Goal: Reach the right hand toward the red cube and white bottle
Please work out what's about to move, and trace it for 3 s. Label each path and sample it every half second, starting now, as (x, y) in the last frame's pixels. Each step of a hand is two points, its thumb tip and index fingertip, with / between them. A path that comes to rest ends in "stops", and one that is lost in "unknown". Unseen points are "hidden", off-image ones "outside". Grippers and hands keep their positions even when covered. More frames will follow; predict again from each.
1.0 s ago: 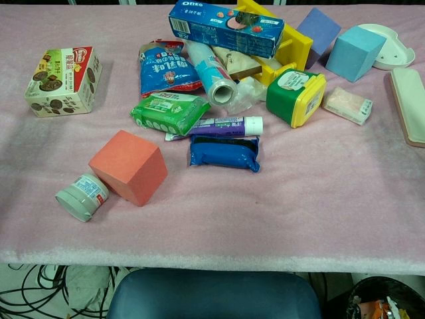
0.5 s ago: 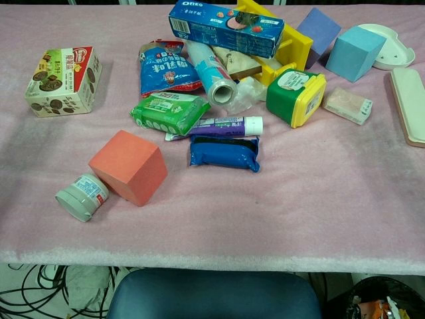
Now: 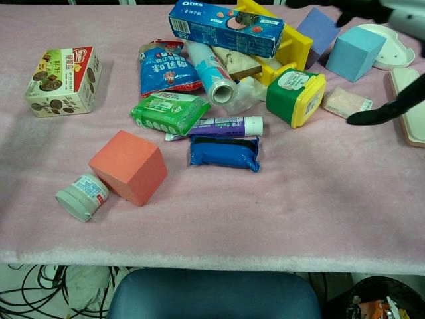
red cube: (129, 167) (129, 167) (129, 167) (130, 169) (132, 173) (151, 124) (316, 35)
right robot hand: (349, 120)/(288, 3) (203, 187)/(108, 90) (163, 205)/(71, 133) (153, 201)/(78, 147) (143, 201)/(95, 165) (161, 153)/(111, 108) (311, 66)/(278, 0)

